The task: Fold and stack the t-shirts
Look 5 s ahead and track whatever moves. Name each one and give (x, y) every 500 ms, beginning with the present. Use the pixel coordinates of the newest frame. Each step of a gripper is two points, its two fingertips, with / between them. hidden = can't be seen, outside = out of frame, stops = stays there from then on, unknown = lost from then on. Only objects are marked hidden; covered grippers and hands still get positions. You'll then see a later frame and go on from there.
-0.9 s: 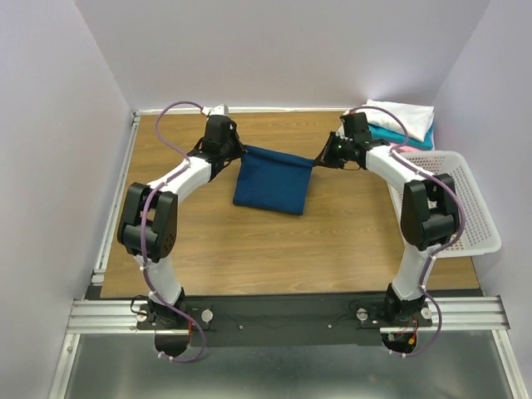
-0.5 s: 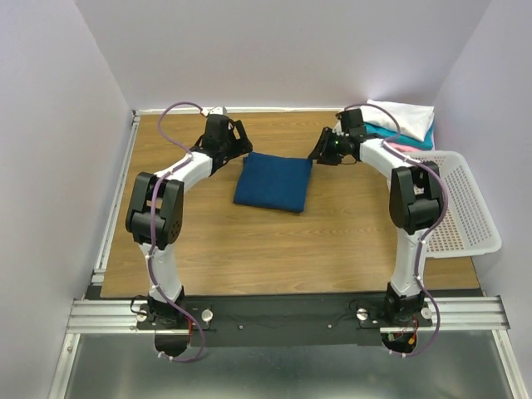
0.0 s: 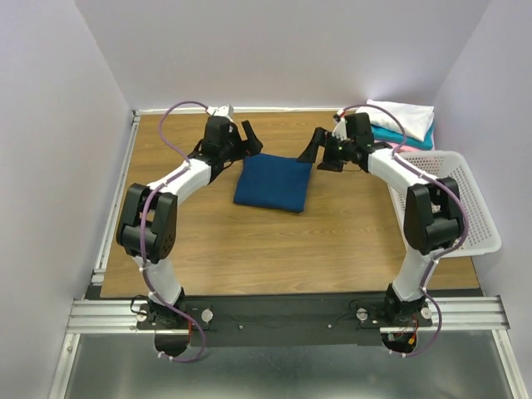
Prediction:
dark blue t-shirt: (273, 182) (271, 186) (269, 190) (269, 190) (269, 190) (266, 190) (270, 180) (302, 151) (336, 119) (359, 94) (373, 92)
robot's left gripper: (240, 151)/(261, 146) (250, 181)/(270, 176) (241, 185)/(262, 180) (210, 197)/(232, 188) (201, 209)/(223, 198) (202, 210)/(223, 199) (199, 210)/(221, 199) (194, 212)/(215, 199) (186, 217)/(207, 202) stops
robot's right gripper: (297, 162)/(315, 168) (283, 183)/(299, 189) (292, 167)/(310, 170) (297, 178)/(318, 180) (288, 186)/(306, 186) (284, 189)/(291, 188) (293, 174)/(293, 174) (318, 135)/(318, 135) (357, 107)/(357, 107) (366, 81)/(366, 81) (386, 76)/(386, 76)

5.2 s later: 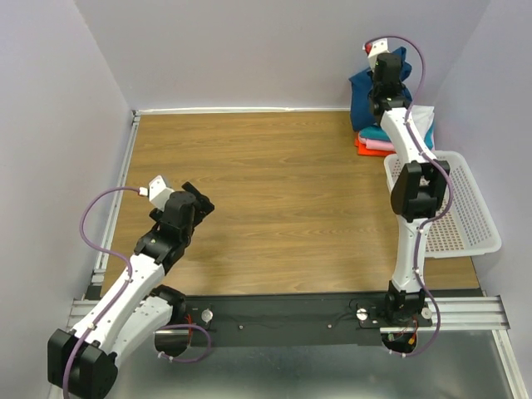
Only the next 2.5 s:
dark blue t-shirt: (378, 91) (389, 102) (395, 111) (390, 115) (384, 120) (383, 120)
robot's left gripper: (185, 214)/(206, 198) (185, 214)/(207, 198) (186, 212)/(207, 195) (186, 210)/(207, 193) (184, 207)/(205, 191) (179, 201)/(200, 184)
robot's right gripper: (395, 80)/(395, 80) (421, 96)/(421, 96) (407, 111)/(434, 106) (386, 123)/(411, 116) (379, 127)/(405, 122) (403, 87)/(434, 95)

